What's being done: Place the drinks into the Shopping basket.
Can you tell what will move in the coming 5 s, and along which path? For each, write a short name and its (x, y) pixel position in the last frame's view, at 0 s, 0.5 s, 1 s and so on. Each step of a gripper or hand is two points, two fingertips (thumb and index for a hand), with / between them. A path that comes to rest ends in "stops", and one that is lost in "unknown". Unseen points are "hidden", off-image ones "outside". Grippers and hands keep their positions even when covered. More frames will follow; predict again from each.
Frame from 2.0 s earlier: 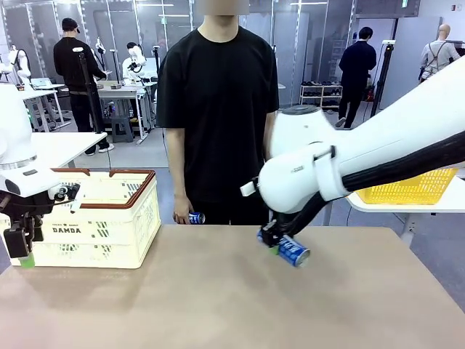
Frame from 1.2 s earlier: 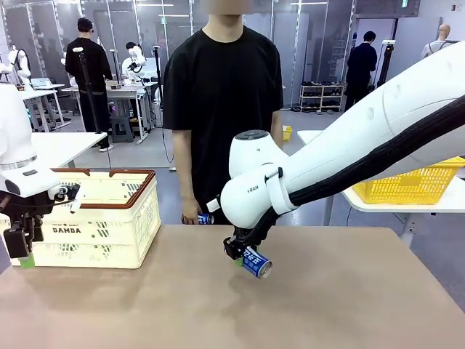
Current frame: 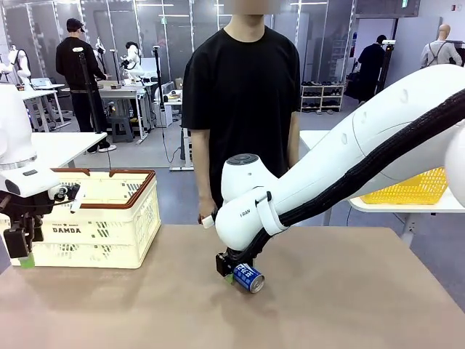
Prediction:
blue drink can: (216, 220) (210, 219) (204, 219) (198, 218) (194, 219) (196, 220) (206, 220) (214, 220) (213, 219) (211, 218) (205, 217)
hand on the left: (217, 214)/(211, 225) (212, 213)/(206, 224) (206, 213)/(201, 224) (201, 212)/(195, 224) (196, 213)/(190, 225) (197, 214)/(192, 225) (208, 214)/(203, 225) (216, 214)/(209, 225) (215, 213)/(209, 224) (211, 212)/(206, 224) (206, 212)/(201, 224)
hand on the right: outside outside outside (278, 206)/(280, 211) (273, 204)/(274, 209) (272, 202)/(274, 207) (283, 202)/(283, 208) (291, 203)/(294, 209) (291, 205)/(294, 210) (289, 206)/(292, 211) (282, 206)/(285, 211)
robot's left gripper: (26, 267)/(37, 242) (26, 267)/(37, 242) (26, 267)/(37, 242) (26, 267)/(37, 242) (26, 267)/(37, 242) (33, 264)/(46, 239) (118, 238)/(135, 212) (199, 222)/(217, 201) (233, 231)/(253, 213) (230, 235)/(251, 219) (231, 236)/(252, 219)
robot's right gripper: (252, 264)/(228, 279) (265, 249)/(241, 267) (337, 232)/(315, 253) (413, 248)/(394, 271) (425, 246)/(408, 269) stops

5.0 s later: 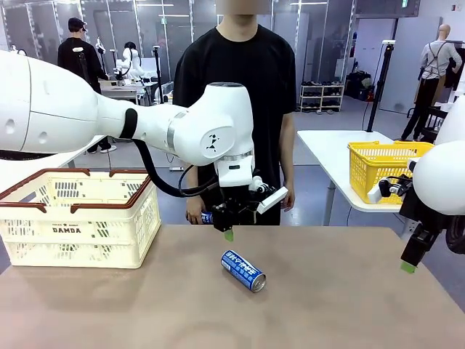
blue drink can: (243, 271) (243, 271) (243, 271) (243, 271) (243, 271) (243, 273) (243, 273) (243, 249) (239, 222) (233, 203) (227, 200)
blue drink can: (205, 217) (199, 218) (198, 218) (199, 219) (199, 219) (209, 219) (214, 218) (209, 217) (202, 216) (196, 216) (196, 217)
hand on the left: (206, 212)/(201, 224) (200, 212)/(195, 224) (199, 213)/(193, 224) (199, 213)/(192, 224) (199, 213)/(191, 224) (209, 213)/(201, 225) (216, 212)/(207, 224) (213, 210)/(203, 222) (207, 209)/(197, 221) (202, 209)/(191, 221) (202, 210)/(191, 221)
hand on the right: (282, 206)/(285, 211) (276, 205)/(278, 210) (275, 204)/(277, 209) (275, 203)/(277, 208) (275, 203)/(277, 208) (285, 204)/(287, 209) (292, 206)/(295, 211) (288, 208)/(291, 213) (282, 208)/(284, 213) (276, 207)/(278, 212) (274, 205)/(276, 210)
robot's left gripper: (231, 236)/(252, 219) (235, 254)/(256, 238) (237, 272)/(257, 257) (232, 277)/(252, 262) (234, 276)/(249, 265) (241, 271)/(244, 269) (236, 274)/(249, 264) (240, 258)/(253, 248) (232, 220)/(246, 209) (226, 207)/(240, 197) (227, 208)/(241, 198)

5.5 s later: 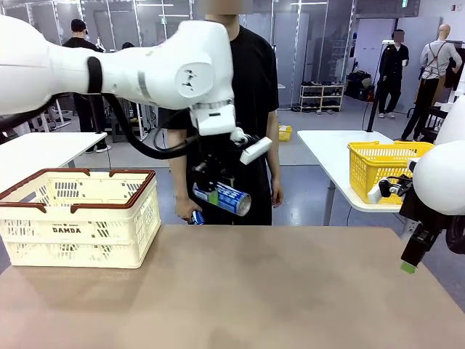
blue drink can: (222, 197) (170, 183) (117, 169) (75, 158) (74, 160) (76, 164) (81, 181) (85, 190) (89, 198) (92, 205) (91, 207)
blue drink can: (196, 217) (200, 217) (204, 216) (206, 215) (202, 213) (197, 213) (193, 215) (195, 215) (197, 215) (201, 215) (204, 214)
hand on the left: (202, 210)/(191, 222) (206, 209)/(195, 220) (211, 208)/(199, 219) (213, 207)/(201, 218) (208, 205)/(196, 215) (203, 205)/(191, 216) (199, 207)/(187, 217) (201, 207)/(189, 218) (203, 207)/(191, 218) (207, 207)/(195, 218) (211, 207)/(199, 217)
hand on the right: (272, 203)/(275, 208) (278, 204)/(281, 209) (284, 206)/(288, 211) (288, 208)/(292, 213) (283, 211)/(287, 216) (278, 210)/(280, 215) (273, 207)/(274, 212) (275, 207)/(277, 212) (277, 207)/(279, 212) (281, 208)/(283, 213) (287, 210)/(291, 215)
robot's left gripper: (217, 201)/(231, 191) (161, 171)/(172, 161) (106, 167)/(115, 156) (71, 165)/(78, 154) (72, 167)/(78, 156) (73, 170)/(80, 159) (76, 187)/(85, 177) (75, 201)/(84, 191) (86, 204)/(94, 194) (87, 210)/(96, 201) (88, 212)/(96, 204)

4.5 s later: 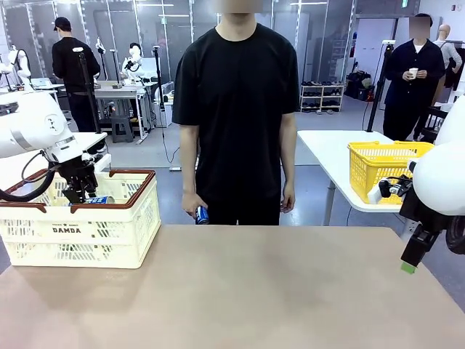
blue drink can: (92, 205) (91, 207) (94, 214) (98, 224) (99, 230) stops
blue drink can: (201, 215) (204, 214) (202, 214) (197, 214) (193, 214) (188, 214) (188, 215) (192, 215) (197, 214) (203, 213) (211, 213)
hand on the left: (207, 207)/(195, 218) (211, 207)/(199, 217) (209, 206)/(196, 216) (203, 206)/(191, 217) (198, 207)/(187, 218) (195, 207)/(183, 218) (195, 207)/(182, 218) (198, 208)/(186, 219) (203, 210)/(190, 220) (209, 209)/(198, 220) (220, 209)/(209, 221)
hand on the right: (281, 208)/(283, 213) (287, 210)/(291, 215) (284, 213)/(287, 218) (278, 211)/(281, 217) (273, 209)/(275, 214) (269, 208)/(272, 213) (269, 207)/(271, 212) (272, 208)/(274, 213) (277, 208)/(279, 214) (280, 207)/(282, 212) (280, 204)/(282, 209)
robot's left gripper: (87, 210)/(96, 201) (88, 212)/(96, 204) (92, 219)/(100, 211) (96, 228)/(103, 220) (96, 234)/(103, 226) (96, 235)/(103, 226) (95, 235)/(104, 225) (92, 232)/(105, 219) (90, 218)/(104, 204) (87, 214)/(101, 200) (87, 215)/(101, 201)

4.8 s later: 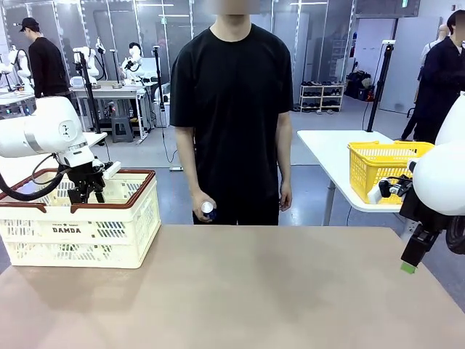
blue drink can: (99, 230) (99, 230) (99, 230) (99, 230) (98, 231) (94, 242) (90, 252) stops
blue drink can: (208, 212) (216, 216) (221, 228) (211, 262) stops
hand on the left: (216, 207)/(206, 220) (225, 213)/(213, 222) (230, 225)/(216, 233) (221, 249)/(204, 262) (228, 237)/(209, 236) (239, 215)/(234, 219) (233, 213)/(229, 216) (217, 208)/(213, 212) (202, 207)/(199, 211) (192, 208)/(188, 212) (185, 208)/(181, 213)
hand on the right: (280, 206)/(283, 211) (279, 201)/(281, 206) (277, 194)/(279, 200) (276, 187)/(277, 193) (291, 189)/(292, 194) (307, 197)/(306, 202) (306, 201)/(307, 206) (295, 208)/(298, 212) (281, 209)/(284, 214) (270, 208)/(272, 213) (262, 207)/(264, 212)
robot's left gripper: (87, 215)/(101, 201) (87, 215)/(101, 201) (83, 205)/(98, 191) (71, 195)/(90, 181) (55, 223)/(85, 205) (56, 239)/(87, 219) (51, 222)/(80, 201) (50, 211)/(77, 190) (54, 221)/(84, 199) (52, 234)/(87, 212) (58, 231)/(93, 209)

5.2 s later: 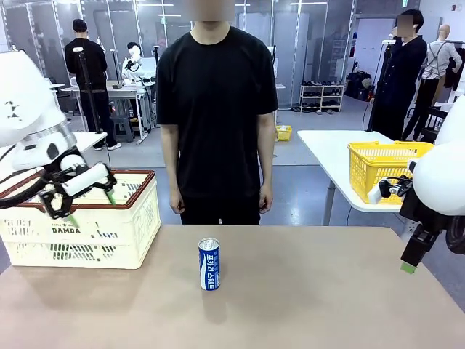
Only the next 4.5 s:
hand on the right: (260, 207)/(262, 212) (262, 205)/(264, 210) (263, 204)/(265, 209) (263, 203)/(267, 207) (262, 201)/(271, 204) (261, 199)/(268, 203) (259, 198)/(265, 203) (258, 197)/(262, 203) (258, 197)/(262, 203) (256, 196)/(261, 197)
robot's left gripper: (78, 224)/(113, 203) (150, 213)/(184, 194) (198, 221)/(228, 209) (195, 225)/(228, 218) (192, 230)/(226, 223) (193, 230)/(226, 223) (195, 242)/(227, 235) (200, 255)/(231, 246) (201, 260)/(231, 250) (198, 261)/(228, 251)

